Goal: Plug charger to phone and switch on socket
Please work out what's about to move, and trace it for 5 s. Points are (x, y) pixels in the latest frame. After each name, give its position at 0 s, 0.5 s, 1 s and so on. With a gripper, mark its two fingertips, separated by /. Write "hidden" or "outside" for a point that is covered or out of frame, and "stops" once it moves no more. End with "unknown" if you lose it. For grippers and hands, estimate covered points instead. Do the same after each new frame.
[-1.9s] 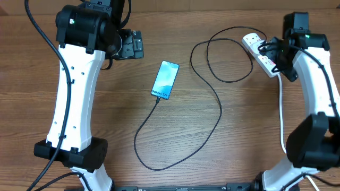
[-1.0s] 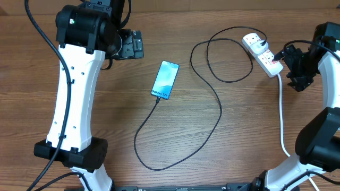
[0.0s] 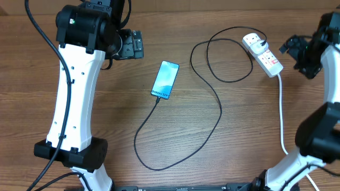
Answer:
robot's right gripper: (281, 52)/(301, 69) (275, 56)/(295, 70) (280, 44)/(299, 58) (278, 45)/(299, 57) (277, 46)/(298, 57) (274, 50)/(295, 61) (274, 50)/(296, 60) (270, 50)/(292, 59) (270, 50)/(292, 59) (270, 52)/(292, 61) (270, 53)/(291, 62)

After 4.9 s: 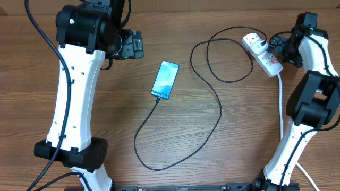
robot's right gripper: (270, 53)/(291, 62) (268, 53)/(290, 61) (267, 53)/(289, 62) (261, 59)/(283, 69) (277, 48)/(301, 64) (271, 59)/(301, 76) (269, 108)/(302, 121) (265, 123)/(297, 133) (261, 124)/(293, 133) stops

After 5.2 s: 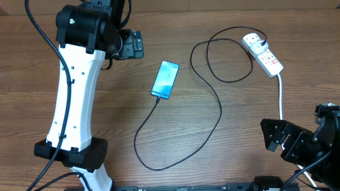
robot's right gripper: (262, 123)/(294, 133) (262, 124)/(295, 133) (260, 128)/(291, 133) (246, 121)/(274, 119) (238, 117)/(264, 113) (233, 115)/(257, 109) (231, 112)/(255, 105) (233, 111)/(259, 105) (235, 110)/(262, 105) (236, 110)/(264, 104) (237, 110)/(266, 104)

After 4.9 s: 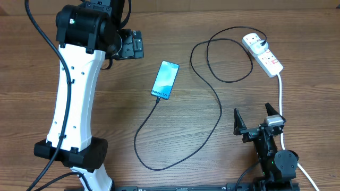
robot's left gripper: (104, 54)/(136, 51) (104, 54)/(136, 51) (104, 54)/(136, 51) (104, 54)/(136, 51) (104, 54)/(136, 51) (104, 55)/(136, 51) (101, 73)/(133, 68) (95, 88)/(128, 83) (90, 104)/(120, 97) (88, 111)/(119, 106) (92, 109)/(123, 112)

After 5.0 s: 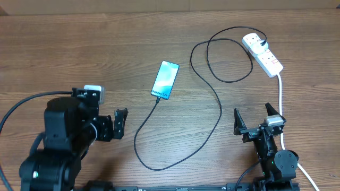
robot's left gripper: (92, 109)/(123, 112) (86, 117)/(120, 122) (89, 121)/(121, 126) (85, 119)/(119, 126) (94, 110)/(125, 117) (90, 112)/(120, 115) (80, 112)/(112, 111) (82, 110)/(111, 107) (82, 112)/(110, 107) (84, 114)/(113, 111) (84, 114)/(113, 111)

